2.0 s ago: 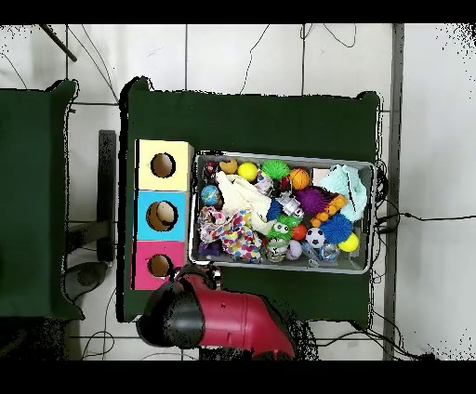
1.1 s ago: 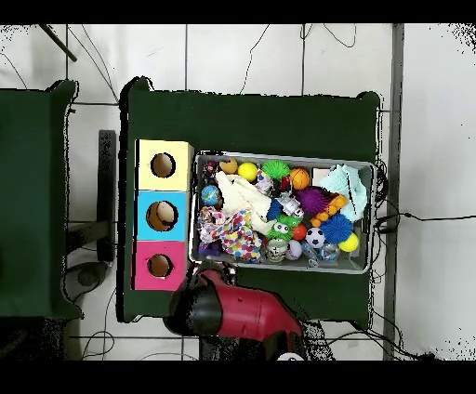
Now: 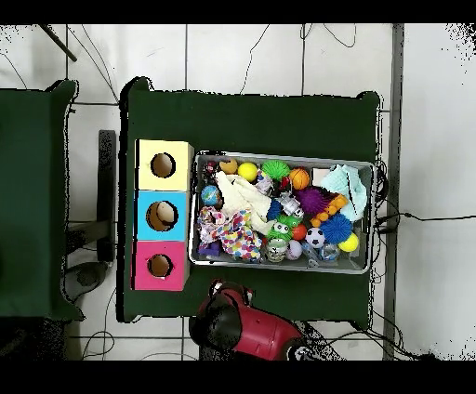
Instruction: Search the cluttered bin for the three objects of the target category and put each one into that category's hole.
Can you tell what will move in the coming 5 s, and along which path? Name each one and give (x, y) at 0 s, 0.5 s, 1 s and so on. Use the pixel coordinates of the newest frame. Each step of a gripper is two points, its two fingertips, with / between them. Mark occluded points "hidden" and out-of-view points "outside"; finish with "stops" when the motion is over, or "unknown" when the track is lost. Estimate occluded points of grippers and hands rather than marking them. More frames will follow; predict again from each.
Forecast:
gripper: (228, 282)/(242, 285) (229, 284)/(241, 290) (227, 284)/(240, 290) (226, 281)/(238, 287) (227, 269)/(239, 274) (228, 267)/(240, 272) (226, 271)/(239, 275) (223, 271)/(237, 276) (229, 255)/(243, 260) (238, 237)/(252, 243) (238, 233)/(251, 238)

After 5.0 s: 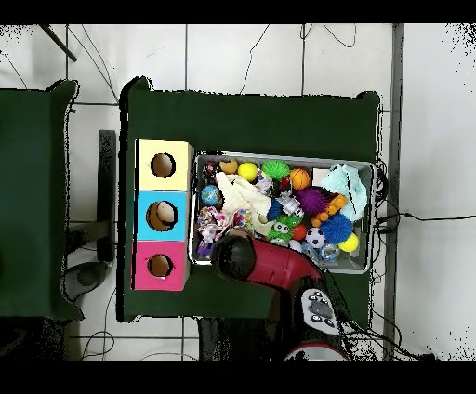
gripper: (238, 233)/(251, 238) (238, 233)/(251, 238) (238, 234)/(251, 238) (237, 232)/(250, 237) (237, 232)/(250, 236) (243, 234)/(243, 234) (242, 233)/(242, 233) (236, 231)/(249, 235) (236, 232)/(249, 237) (237, 230)/(250, 235) (244, 231)/(244, 231)

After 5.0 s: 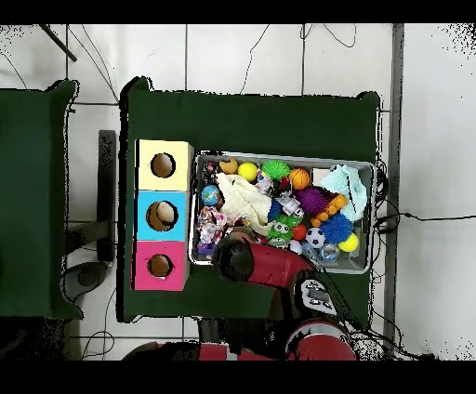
polka-dot cloth: (228, 233) (228, 233) (219, 230) (216, 225) (213, 222) (191, 224) (177, 226) (176, 227) (189, 225) (212, 219) (229, 211)
gripper: (244, 231)/(244, 231) (244, 231)/(244, 231) (233, 236)/(233, 236) (232, 229)/(232, 229) (225, 226)/(225, 226) (202, 227)/(202, 227) (189, 231)/(189, 231) (185, 235)/(185, 235) (199, 231)/(199, 231) (222, 223)/(222, 223) (249, 211)/(250, 212)

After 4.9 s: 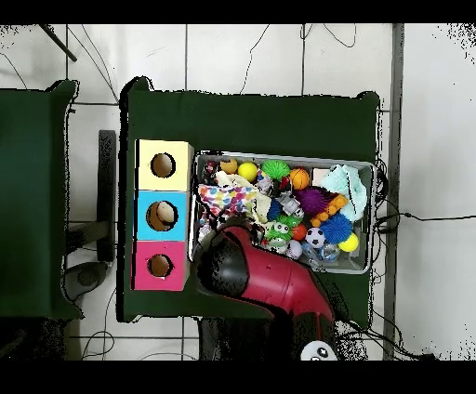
gripper: (243, 214)/(243, 214) (244, 210)/(258, 216) (240, 212)/(255, 218) (234, 216)/(249, 222) (233, 225)/(246, 230) (228, 242)/(241, 247) (224, 250)/(238, 254) (228, 246)/(242, 252) (230, 233)/(244, 239) (232, 222)/(246, 227) (234, 219)/(248, 224)

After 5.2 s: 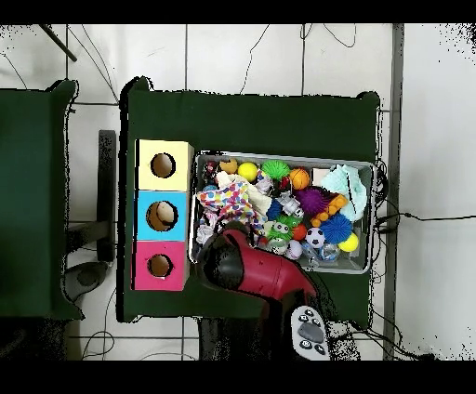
polka-dot cloth: (231, 210) (230, 208) (229, 207) (228, 206) (228, 204) (223, 205) (214, 207) (209, 210) (204, 210) (189, 212) (187, 211)
gripper: (235, 217)/(249, 223) (234, 213)/(248, 218) (234, 212)/(247, 218) (235, 209)/(248, 215) (243, 210)/(243, 210) (238, 209)/(238, 209) (223, 219)/(223, 219) (221, 216)/(221, 216) (218, 218)/(218, 218) (197, 223)/(197, 223) (196, 219)/(196, 219)

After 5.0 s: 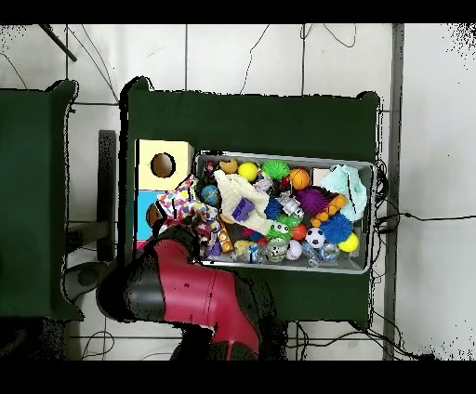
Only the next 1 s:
polka-dot cloth: (187, 210) (198, 208) (188, 203)
gripper: (199, 216)/(199, 216) (205, 214)/(205, 214) (193, 208)/(193, 208)

